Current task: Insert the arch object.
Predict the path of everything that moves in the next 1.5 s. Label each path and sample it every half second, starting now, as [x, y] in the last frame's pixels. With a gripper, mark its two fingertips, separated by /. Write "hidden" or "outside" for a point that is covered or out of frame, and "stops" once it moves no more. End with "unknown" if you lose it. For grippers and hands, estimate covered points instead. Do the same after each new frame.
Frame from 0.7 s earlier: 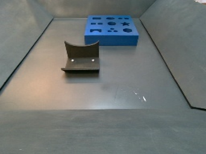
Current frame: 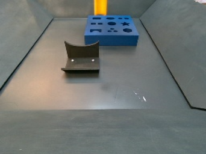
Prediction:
yellow arch peg: [100, 4] [99, 14] [96, 20] [95, 29]
robot gripper: outside [92, 10]/[106, 11] [89, 18]/[103, 18] [88, 27]/[101, 27]

